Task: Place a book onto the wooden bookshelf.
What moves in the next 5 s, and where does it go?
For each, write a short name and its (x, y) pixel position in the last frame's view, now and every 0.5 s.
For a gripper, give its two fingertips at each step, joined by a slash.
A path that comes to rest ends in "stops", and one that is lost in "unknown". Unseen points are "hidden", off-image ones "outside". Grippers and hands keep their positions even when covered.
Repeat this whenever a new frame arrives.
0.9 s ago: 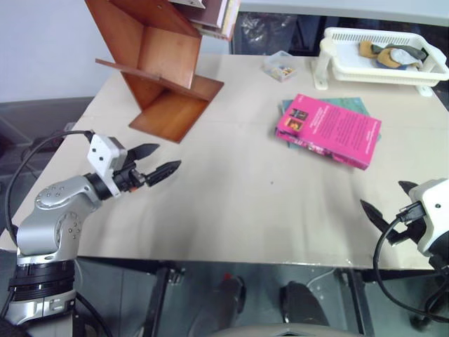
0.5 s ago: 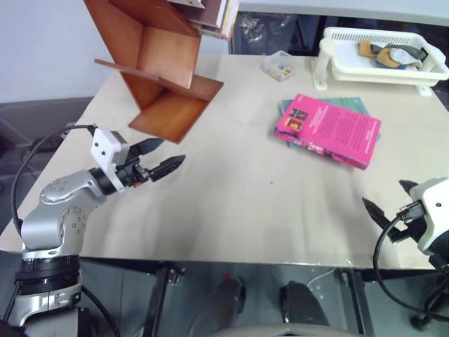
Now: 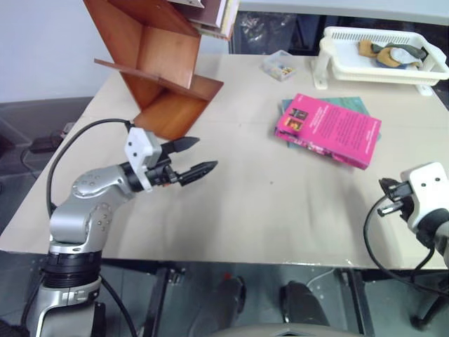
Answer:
pink book: (328, 131) (319, 126) (308, 122) (301, 118) (299, 117) (299, 117) (297, 116) (286, 109) (265, 75) (210, 57) (154, 55)
left gripper: (199, 139)/(217, 162) (221, 140)/(241, 160) (242, 142)/(263, 156) (266, 137)/(274, 131) (280, 137)/(285, 125) (283, 129)/(287, 115) (278, 126)/(278, 116) (265, 119)/(261, 111) (225, 80)/(226, 86) (171, 48)/(174, 62) (130, 39)/(133, 53)
right gripper: (380, 180)/(391, 180) (357, 166)/(370, 162) (334, 152)/(349, 146) (318, 150)/(337, 142) (310, 162)/(337, 147) (309, 164)/(337, 147) (314, 165)/(344, 149) (316, 164)/(347, 148) (310, 162)/(337, 145) (299, 157)/(324, 138) (288, 145)/(313, 124)

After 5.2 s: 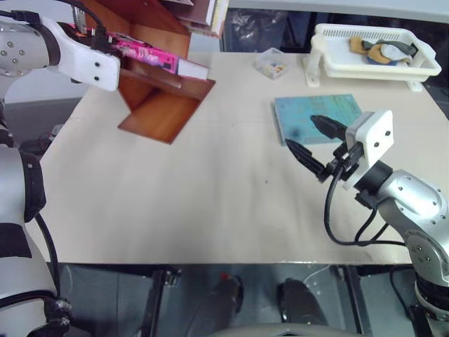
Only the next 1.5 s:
pink book: (138, 55) (135, 61) (133, 67) (133, 67)
left gripper: (119, 41)/(122, 54) (101, 37)/(111, 65) (83, 36)/(107, 82) (86, 45)/(115, 90)
right gripper: (285, 139)/(310, 117) (277, 129)/(302, 102) (279, 130)/(304, 104) (281, 134)/(304, 108)

